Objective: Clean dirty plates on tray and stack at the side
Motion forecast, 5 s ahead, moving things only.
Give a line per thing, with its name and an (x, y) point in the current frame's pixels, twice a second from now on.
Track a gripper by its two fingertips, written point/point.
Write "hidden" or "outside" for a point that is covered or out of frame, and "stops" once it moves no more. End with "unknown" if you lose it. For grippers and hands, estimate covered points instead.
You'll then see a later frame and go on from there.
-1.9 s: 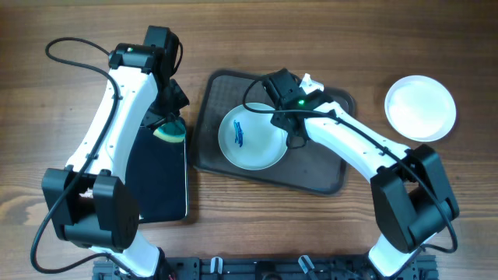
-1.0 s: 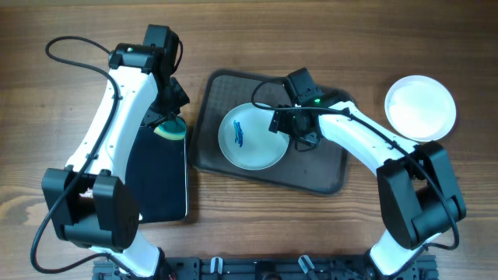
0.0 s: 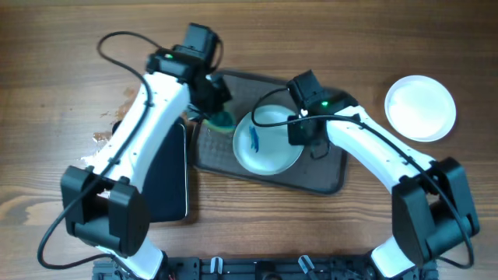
white plate with blue smear: (268, 140) (263, 122) (253, 119) (252, 126) (275, 132) (275, 132) (274, 132) (278, 131) (280, 131) (277, 134) (274, 137)
green and yellow sponge: (220, 120) (246, 115) (258, 119) (255, 124) (255, 121) (270, 125) (257, 127) (279, 134) (290, 138) (273, 136) (255, 134)
robot's left gripper: (220, 108)/(220, 108) (256, 109)/(256, 109) (257, 110)/(257, 110) (257, 119)/(257, 119) (256, 117)/(256, 117) (273, 123)/(273, 123) (246, 129)/(247, 129) (296, 135)/(296, 135) (283, 131)/(283, 131) (260, 112)/(260, 112) (252, 135)/(252, 135)
robot's right gripper: (302, 137)/(302, 137) (297, 137)/(297, 137) (286, 132)/(286, 132) (284, 131)/(284, 131) (308, 133)/(308, 133) (308, 133)/(308, 133) (306, 134)/(306, 134) (314, 133)/(314, 133) (309, 131)/(309, 131) stops

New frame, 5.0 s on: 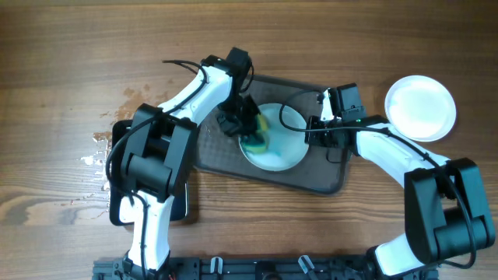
white plate with blue smear: (274, 137) (286, 125) (288, 124) (286, 128) (283, 132) (282, 131) (282, 131) (284, 130) stops
green and yellow sponge: (255, 134) (269, 118) (289, 121) (286, 124) (283, 127) (281, 130) (271, 128) (297, 138) (291, 130) (285, 121) (282, 117)
robot's left gripper: (252, 135)/(252, 135) (271, 118)/(271, 118) (294, 120)/(294, 120) (254, 124)/(254, 124) (290, 130)/(290, 130) (271, 129)/(271, 129) (276, 124)/(276, 124) (296, 132)/(296, 132) (260, 130)/(260, 130) (274, 119)/(274, 119) (303, 128)/(303, 128)
robot's right gripper: (308, 133)/(308, 133) (319, 132)/(319, 132) (320, 132)/(320, 132) (310, 134)/(311, 134) (317, 135)/(317, 135) stops

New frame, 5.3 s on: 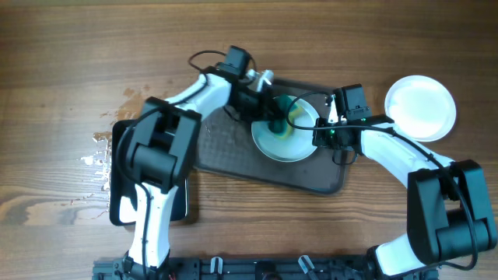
white plate with blue smear: (286, 128) (293, 121) (301, 114) (307, 108) (309, 105) (286, 111) (328, 100) (391, 94) (420, 107) stops
green and yellow sponge: (282, 117) (246, 117) (209, 116) (181, 116) (181, 116) (181, 116) (181, 116) (181, 116) (181, 116) (162, 140) (159, 169)
robot's left gripper: (284, 117)/(284, 117) (254, 115)/(254, 115) (212, 107)/(212, 107) (180, 108)/(180, 108) (180, 108)/(180, 108) (180, 108)/(180, 108) (180, 108)/(180, 108) (180, 108)/(180, 108) (180, 108)/(180, 108) (160, 132)/(160, 132) (158, 162)/(159, 161)
robot's right gripper: (318, 137)/(318, 137) (316, 137)/(317, 137) (328, 106)/(328, 106) (338, 97)/(338, 97) (324, 78)/(325, 78) (310, 83)/(310, 83) (342, 90)/(342, 90) (446, 136)/(446, 136) (428, 119)/(444, 152) (379, 88)/(412, 113) (347, 100)/(385, 113)

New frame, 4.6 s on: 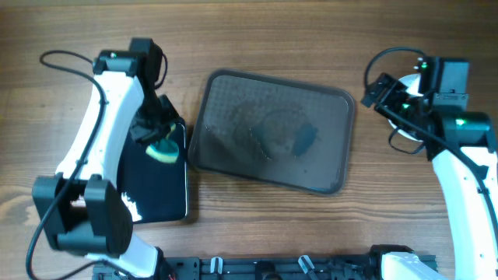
green and yellow sponge: (163, 147) (158, 175) (155, 172) stops
robot's left gripper: (161, 138)/(162, 138) (148, 166)/(163, 155) (138, 139)/(167, 124) (103, 159)/(147, 149) stops
robot's right gripper: (366, 90)/(400, 112) (346, 100)/(385, 113) (347, 64)/(394, 54) (429, 82)/outside (393, 131)/(450, 112) (377, 129)/(427, 108) (377, 128)/(427, 107) (365, 117)/(413, 94) (361, 141)/(417, 121) (348, 147)/(398, 130) (354, 143)/(398, 135)

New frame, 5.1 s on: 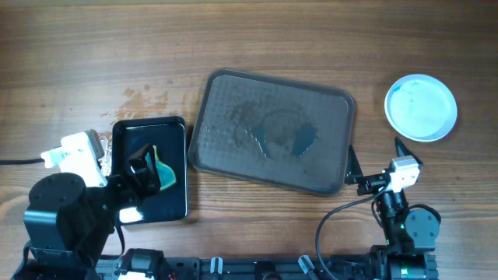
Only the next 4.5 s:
robot's left gripper: (100, 158)/(149, 147) (100, 158)/(149, 147) (101, 159)/(149, 147) (99, 135)/(146, 128) (116, 146)/(149, 138) (124, 151)/(156, 142) (127, 154)/(158, 144) stops

